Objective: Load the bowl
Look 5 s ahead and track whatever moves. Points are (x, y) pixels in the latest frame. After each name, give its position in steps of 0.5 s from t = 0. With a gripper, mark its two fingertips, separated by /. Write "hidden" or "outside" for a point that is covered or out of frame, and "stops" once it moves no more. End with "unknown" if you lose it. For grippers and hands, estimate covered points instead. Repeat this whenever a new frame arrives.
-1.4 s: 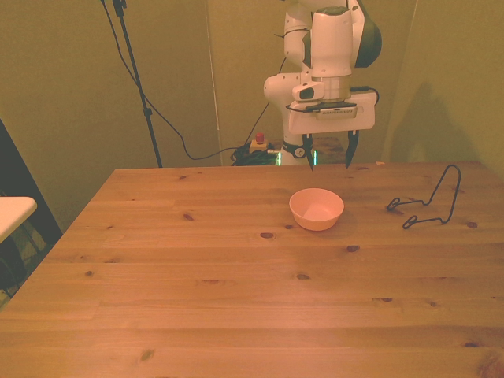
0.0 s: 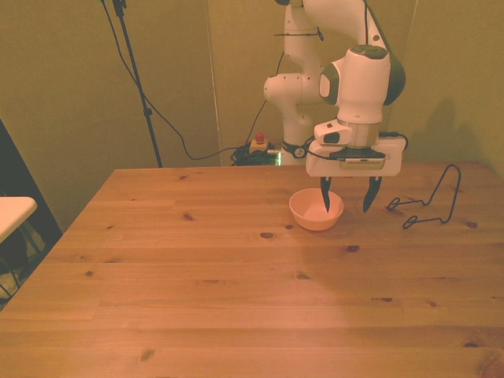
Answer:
pink plastic bowl: (317, 209) (317, 209) (317, 209) (323, 207) (367, 186) (397, 177) (415, 174) (420, 175) (424, 179) (428, 184) (428, 187)
robot gripper: (328, 213)/(364, 213) (331, 213)/(357, 213) (336, 214)/(348, 213) (346, 205)/(352, 205) (391, 176)/(396, 174) (418, 163)/(422, 160) (433, 157)/(436, 154) (437, 156)/(440, 152) (438, 159)/(441, 155) (441, 163)/(443, 159) (441, 167)/(444, 163)

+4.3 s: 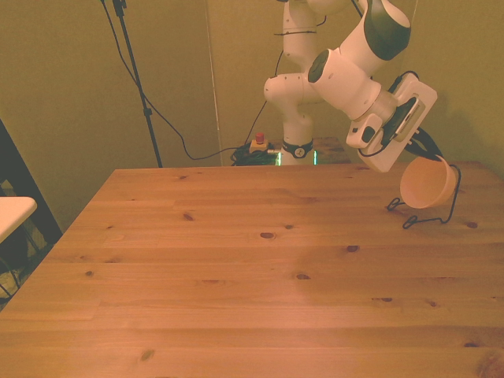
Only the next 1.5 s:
pink plastic bowl: (428, 182) (428, 186) (428, 190) (428, 193)
robot gripper: (441, 161)/(443, 158) (441, 166)/(444, 161) (441, 170)/(444, 165) (441, 173)/(444, 169)

